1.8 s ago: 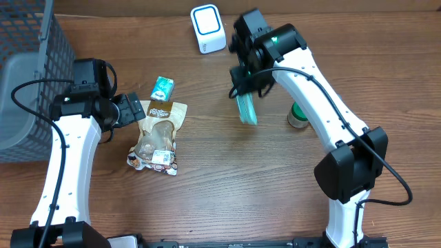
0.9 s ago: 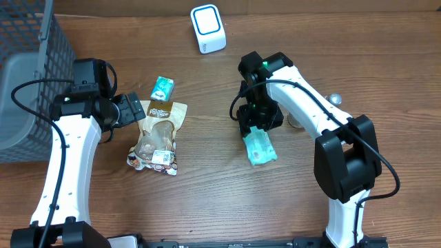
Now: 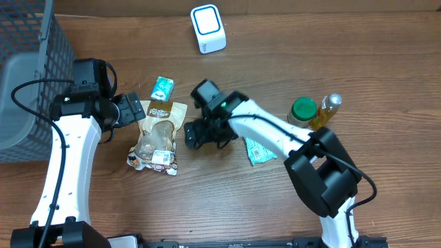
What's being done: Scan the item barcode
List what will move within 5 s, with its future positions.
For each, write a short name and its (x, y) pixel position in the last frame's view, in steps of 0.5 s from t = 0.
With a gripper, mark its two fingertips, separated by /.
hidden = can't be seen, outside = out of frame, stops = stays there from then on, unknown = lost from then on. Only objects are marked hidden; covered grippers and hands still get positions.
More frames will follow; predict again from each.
robot's left gripper: (104, 125)/(137, 110) (104, 125)/(137, 110) (104, 125)/(137, 110) (104, 125)/(137, 110) (104, 125)/(137, 110) (104, 125)/(137, 110) (104, 125)/(137, 110) (104, 125)/(137, 110) (116, 123)/(138, 113) (131, 131)/(132, 131) (139, 138)/(139, 138)
robot's right gripper: (190, 142)/(219, 136) (177, 133)/(205, 127) (177, 132)/(205, 127) (177, 132)/(205, 127) (177, 132)/(205, 127) (177, 132)/(205, 127) (178, 129)/(201, 125) (177, 130)/(203, 125) (189, 121)/(218, 119) stops

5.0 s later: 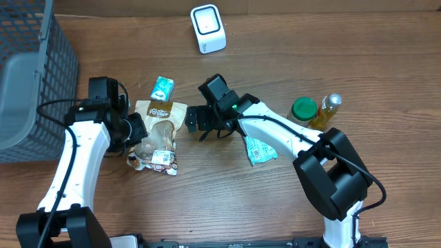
beige snack pouch with clear window: (158, 137) (158, 137) (161, 138) (179, 146) (179, 146) (178, 146) (179, 139) (182, 127) (184, 125) stops
robot's left gripper: (139, 137)/(139, 137) (145, 141)/(146, 141) (158, 142)/(158, 142) (175, 142)/(175, 142) (157, 158)/(158, 158) (158, 160)/(158, 160) (155, 148)/(155, 148) (162, 124)/(162, 124) (165, 127)/(166, 127) (176, 130)/(177, 130) (179, 152)/(180, 152)
robot's right gripper: (189, 122)/(218, 119) (195, 119)/(224, 117) (196, 119)/(225, 117) (196, 118)/(225, 117) (194, 113)/(222, 108) (186, 122)/(211, 115) (190, 134)/(215, 128) (192, 125)/(217, 119) (191, 98)/(218, 91) (191, 96)/(201, 92) (191, 101)/(200, 98)

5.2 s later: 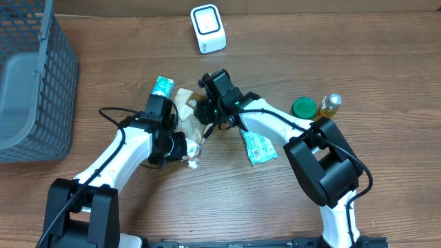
beige snack pouch with clear window: (187, 128) (191, 132) (195, 135) (198, 135) (197, 133) (196, 133) (194, 133) (193, 133) (191, 133) stops
robot's left gripper: (179, 156)/(181, 155) (173, 157)/(174, 157) (164, 155)/(166, 154) (167, 139)/(171, 138) (165, 150)/(169, 149) (165, 149)/(169, 148) (165, 149)/(169, 148) (164, 149)/(168, 148) (163, 149)/(168, 149) (130, 119)/(140, 116) (110, 128)/(142, 114)
robot's right gripper: (199, 114)/(208, 112) (207, 143)/(214, 143) (199, 173)/(207, 172) (208, 116)/(232, 115) (206, 117)/(232, 113) (197, 127)/(217, 124) (191, 131)/(205, 129) (195, 131)/(200, 130) (197, 131)/(198, 131) stops

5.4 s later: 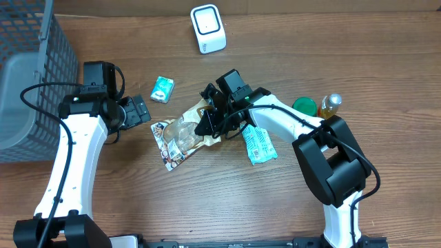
beige snack pouch with clear window: (187, 134) (189, 132) (191, 130) (199, 96) (209, 68) (211, 41) (204, 25) (198, 19) (198, 19) (199, 23) (198, 16)
robot's right gripper: (199, 132)/(199, 132) (199, 131)/(199, 131) (203, 128)/(203, 128) (207, 99)/(207, 99) (221, 72)/(221, 72) (228, 51)/(228, 51) (214, 31)/(214, 31) (206, 22)/(206, 22) (208, 22)/(208, 21) (207, 34)/(209, 31) (207, 23)/(207, 23)

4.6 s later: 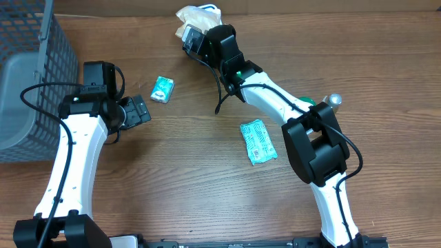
beige snack pouch with clear window: (200, 23) (197, 14) (201, 50) (218, 98) (232, 138) (230, 145) (221, 156) (219, 158) (219, 158) (219, 158) (223, 159)
robot's right gripper: (208, 35)/(209, 33) (204, 20)/(204, 20) (212, 70)/(212, 70) (230, 139)/(232, 137) (229, 144)/(233, 141) (221, 150)/(243, 130) (224, 134)/(251, 118) (205, 121)/(228, 117) (183, 138)/(183, 138) (195, 149)/(195, 149) (203, 153)/(203, 153)

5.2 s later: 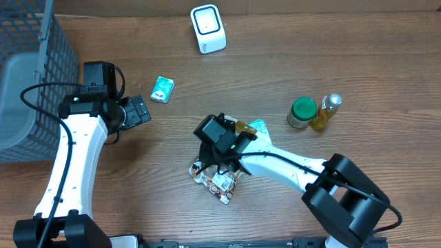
teal wipes packet: (260, 142) hidden hidden hidden (285, 141) stops
beige snack pouch with clear window: (226, 160) (256, 165) (270, 170) stops
robot's left gripper: (110, 128)/(142, 114) (110, 128)/(142, 114) (110, 128)/(142, 114) (110, 128)/(142, 114) (110, 128)/(142, 114) (110, 128)/(142, 114) (110, 128)/(142, 114) (112, 107)/(143, 93) (114, 89)/(148, 82) (142, 77)/(157, 79) (148, 86)/(164, 88)
robot's right gripper: (211, 153)/(211, 153) (240, 149)/(240, 149) (247, 145)/(247, 145) (191, 139)/(220, 139) (193, 134)/(223, 133) (195, 135)/(225, 135) (200, 142)/(230, 142) (200, 142)/(230, 141) (200, 137)/(231, 137) stops

